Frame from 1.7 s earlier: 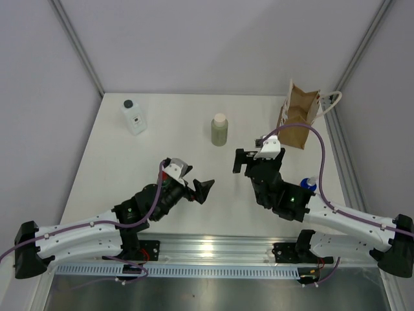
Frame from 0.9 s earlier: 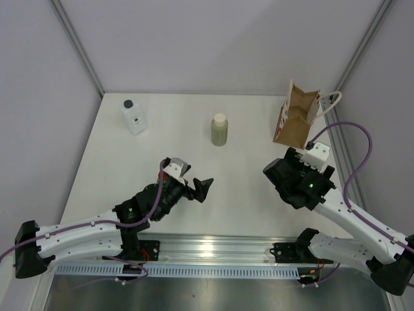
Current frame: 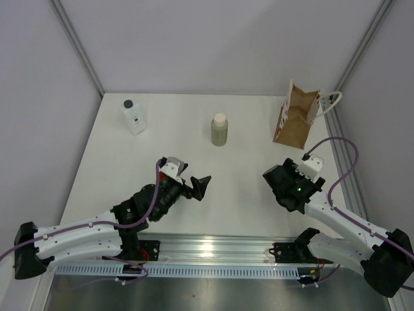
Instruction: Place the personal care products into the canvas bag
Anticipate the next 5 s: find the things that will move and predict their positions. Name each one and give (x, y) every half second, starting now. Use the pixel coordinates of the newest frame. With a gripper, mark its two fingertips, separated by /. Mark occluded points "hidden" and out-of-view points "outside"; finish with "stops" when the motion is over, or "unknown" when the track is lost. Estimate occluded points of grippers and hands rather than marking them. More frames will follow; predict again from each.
orange pump bottle with blue top: hidden hidden hidden (283, 178) (274, 163) (279, 129) (304, 98) (305, 90) (301, 97) (297, 106) (296, 108)
robot's right gripper: (290, 174)/(310, 186) (282, 163)/(303, 171) (282, 164)/(299, 171) (282, 167)/(295, 171) (265, 158)/(278, 158) (268, 118)/(282, 117) (305, 86)/(321, 88) (304, 78)/(317, 81) (297, 93)/(308, 96) (295, 98)/(306, 101) (293, 100)/(304, 103)

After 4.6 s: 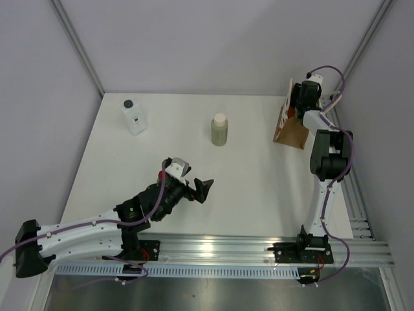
pale green bottle with white cap: (219, 130) (219, 130) (219, 130) (219, 130) (219, 130) (219, 130) (219, 130) (220, 131) (230, 135) (280, 117) (309, 100)
robot's right gripper: (294, 100)/(304, 103) (293, 100)/(305, 103) (300, 82)/(318, 88) (284, 65)/(306, 70) (218, 97)/(239, 92) (205, 121)/(223, 114) (209, 128)/(227, 121) (210, 129)/(224, 124) (221, 132)/(236, 128) (268, 108)/(285, 108) (308, 90)/(326, 95)

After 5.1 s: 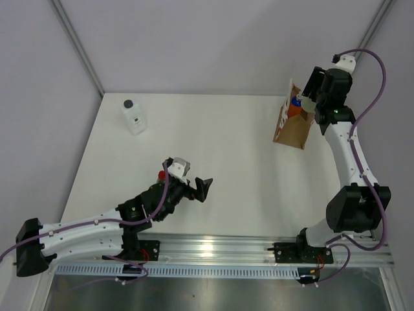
pale green bottle with white cap: (314, 97) (312, 98) (309, 102) (309, 106) hidden hidden hidden (305, 113) stops
robot's left gripper: (190, 167)/(212, 178) (191, 167)/(212, 178) (191, 168)/(212, 179) (191, 168)/(212, 180) (193, 169)/(214, 181) (193, 169)/(214, 181) (193, 169)/(214, 180) (192, 168)/(213, 180) (192, 168)/(213, 180) (186, 165)/(209, 175) (171, 160)/(195, 167)
robot's right gripper: (312, 85)/(330, 91) (308, 88)/(324, 93) (308, 92)/(324, 97) (310, 93)/(326, 99) (308, 101)/(323, 106) (307, 102)/(321, 107) (305, 104)/(319, 109) (306, 96)/(323, 102) (314, 79)/(332, 87) (261, 88)/(280, 91) (232, 154)/(248, 152)

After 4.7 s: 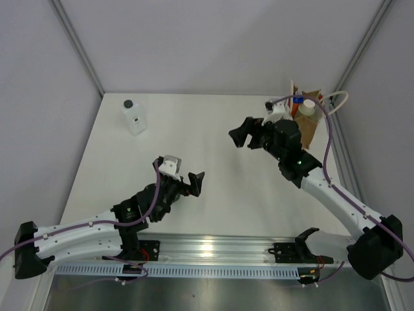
dark green bottle with red cap: (167, 190) (167, 190) (168, 191) (170, 192) (188, 187) (211, 178) (237, 166) stops
robot's left gripper: (180, 163)/(203, 171) (158, 156)/(184, 160) (158, 175)/(181, 180) (167, 181)/(187, 187) (180, 182)/(190, 186) (221, 158)/(232, 162) (237, 157)/(247, 161) (234, 150)/(254, 158) (184, 145)/(207, 149) (167, 161)/(189, 162) (168, 157)/(190, 159)
robot's right gripper: (231, 131)/(248, 130) (234, 169)/(249, 167) (232, 169)/(246, 166) (232, 169)/(246, 167) (231, 170)/(245, 167) (246, 160)/(262, 159) (249, 159)/(266, 159) (250, 159)/(266, 160) (247, 153)/(265, 155) (228, 153)/(248, 155) (228, 155)/(247, 155)

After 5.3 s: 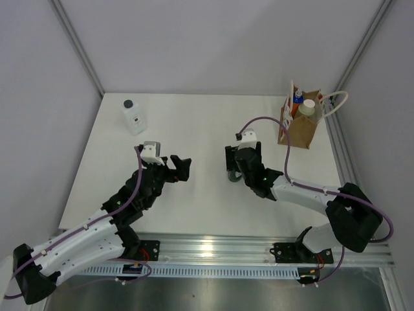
dark green bottle with red cap: (237, 166) (239, 166) (247, 158) (276, 133) (306, 109) (317, 96) (310, 98) (304, 100) (300, 102) hidden hidden
robot's left gripper: (167, 157)/(189, 158) (168, 157)/(190, 159) (168, 157)/(190, 159) (169, 158)/(191, 159) (171, 158)/(193, 161) (174, 159)/(195, 162) stops
robot's right gripper: (230, 156)/(249, 153) (229, 157)/(248, 153) (236, 159)/(246, 158) (252, 154)/(263, 153) (310, 97)/(322, 101) (311, 82)/(322, 85) (302, 86)/(312, 87) (295, 97)/(305, 97) (294, 102)/(303, 103) (293, 110)/(303, 111) (293, 105)/(307, 108)

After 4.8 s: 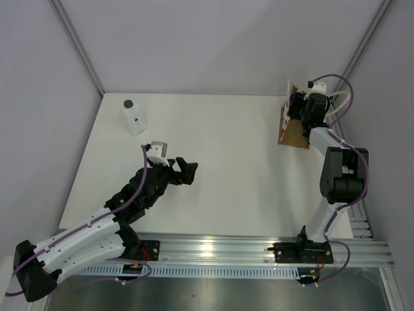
clear bottle with black cap: (134, 118) (134, 118) (134, 118) (134, 118) (134, 118) hidden (134, 118) (134, 118) (134, 118) (148, 119) (201, 146)
robot's left gripper: (175, 160)/(196, 163) (175, 160)/(196, 163) (176, 160)/(196, 163) (177, 161)/(198, 164) (176, 139)/(198, 138) (145, 98)/(168, 101) (119, 106)/(140, 109) (119, 100)/(139, 105) (123, 109)/(142, 115) (143, 111)/(153, 114) (205, 129)/(214, 133)
robot's right gripper: (292, 106)/(306, 109) (295, 105)/(309, 109) (304, 92)/(317, 100) (226, 172)/(239, 170) (224, 177)/(236, 175) (223, 177)/(235, 174) (220, 181)/(231, 177) (218, 182)/(230, 179) (218, 183)/(230, 179) (218, 183)/(229, 179) (224, 177)/(237, 174)

